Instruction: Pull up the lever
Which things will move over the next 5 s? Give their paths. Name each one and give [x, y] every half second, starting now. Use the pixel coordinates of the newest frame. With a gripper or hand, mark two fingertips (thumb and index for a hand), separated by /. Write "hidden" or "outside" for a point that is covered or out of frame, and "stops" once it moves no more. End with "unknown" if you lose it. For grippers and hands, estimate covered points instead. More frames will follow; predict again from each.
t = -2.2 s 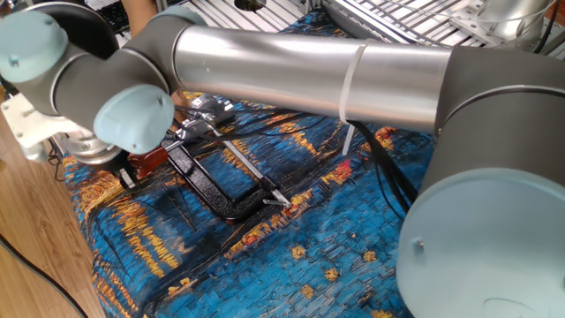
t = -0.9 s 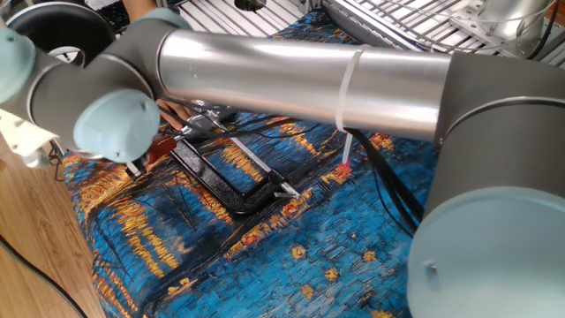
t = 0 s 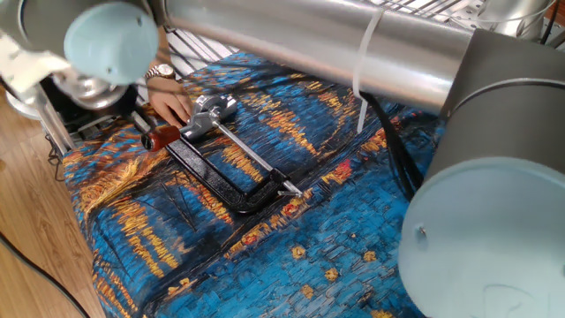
gripper: [148, 132]/[145, 129] [148, 127]/[145, 124] [127, 142]/[126, 141] [114, 163]/[113, 161] [125, 159]/[123, 155] [140, 162]/[136, 157] [155, 167]/[151, 161] [158, 166]/[153, 161] [154, 160]/[150, 156] [150, 151]/[146, 147] [155, 138]/[150, 134]

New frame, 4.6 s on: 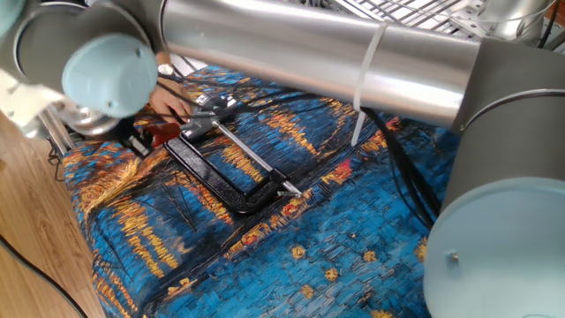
red-handled lever: [170, 131] [172, 126] [175, 121] [180, 111] [189, 98] [204, 82] [213, 75] stops
human hand: [193, 109]/[189, 122] [193, 108]/[189, 122] [193, 108]/[189, 122] [193, 108]/[189, 123] [193, 109]/[190, 123] [193, 109]/[190, 123] [193, 109]/[190, 124] [193, 109]/[190, 124] [192, 79]/[183, 91] [191, 67]/[183, 81] [189, 58]/[183, 73]
gripper: [151, 148]/[147, 143] [154, 139]/[150, 134] [158, 131]/[153, 127] [163, 119]/[159, 115] [172, 102]/[167, 98] [188, 90]/[183, 86] [203, 82]/[198, 79] [198, 81]/[193, 76] [186, 83]/[182, 78] [179, 80]/[174, 75] [177, 86]/[160, 71]

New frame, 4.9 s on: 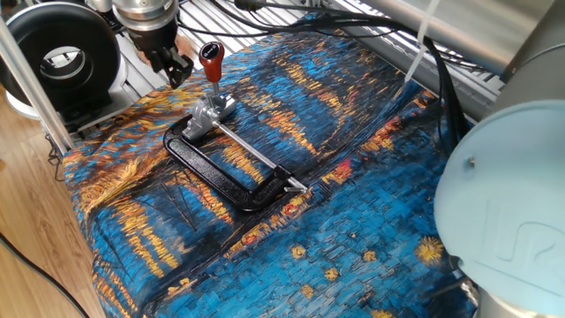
human hand: [191, 57]/[184, 72] [185, 61]/[178, 76] [182, 68]/[175, 82] [189, 83]/[187, 99] [194, 93]/[196, 110] [196, 93]/[195, 113] stops
gripper: [177, 86]/[160, 71] [184, 93]/[175, 85] [185, 90]/[182, 87] [176, 84]/[173, 82] [180, 77]/[178, 75] [199, 79]/[198, 78] [201, 75]/[200, 74] [205, 74]/[204, 73] [202, 81]/[201, 80] [200, 78]/[200, 77] [208, 66]/[207, 65]

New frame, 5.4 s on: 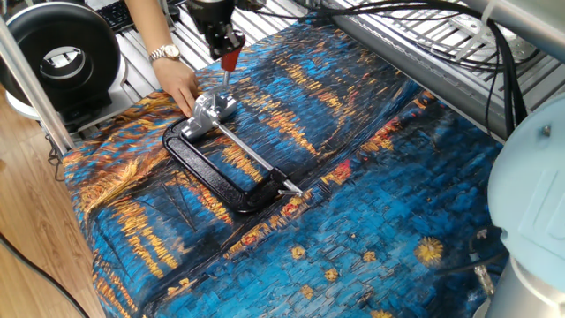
red-handled lever: [228, 65] [245, 64] stops
gripper: [216, 58]/[216, 57] [232, 53]/[232, 53] [246, 55]/[245, 54] [248, 57]/[248, 56] [237, 61]/[236, 60] [242, 62]/[241, 60] [246, 58]/[245, 57] [246, 50]/[245, 49] [246, 52]/[245, 51] [242, 62]/[240, 61] [244, 64]/[241, 62]

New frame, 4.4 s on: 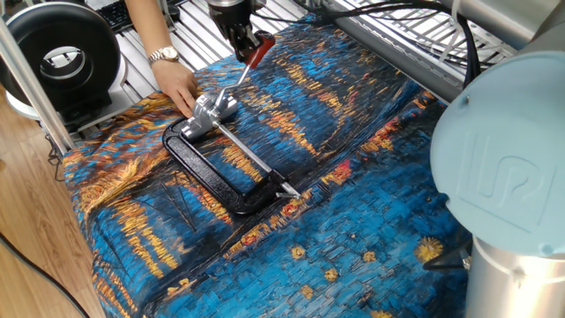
human hand: [198, 95]/[196, 111] [198, 95]/[196, 111] [198, 95]/[196, 111] [198, 95]/[196, 111] [198, 95]/[196, 111] [198, 95]/[196, 111] [198, 95]/[196, 111] [198, 95]/[196, 111] [198, 95]/[196, 111] [196, 90]/[197, 107] [175, 63]/[170, 81]
gripper: [242, 60]/[242, 60] [243, 64]/[240, 62] [248, 57]/[246, 55] [250, 52]/[247, 50] [251, 49]/[248, 47] [252, 49]/[249, 47] [252, 50]/[250, 48] [254, 52]/[251, 50] [250, 54]/[248, 52] [239, 64]/[238, 63] [229, 73]/[229, 72]

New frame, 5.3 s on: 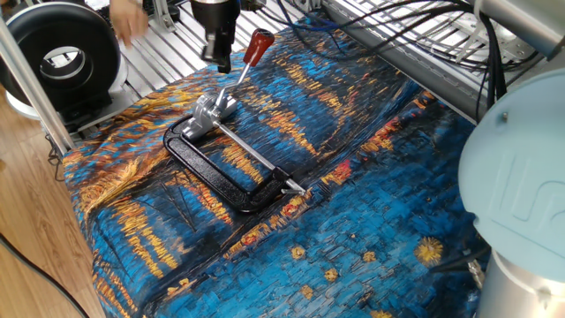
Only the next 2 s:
gripper: [224, 72]/[224, 71] [221, 68]/[221, 68] [226, 63]/[227, 63] [232, 68]/[233, 68] [238, 72]/[239, 71]

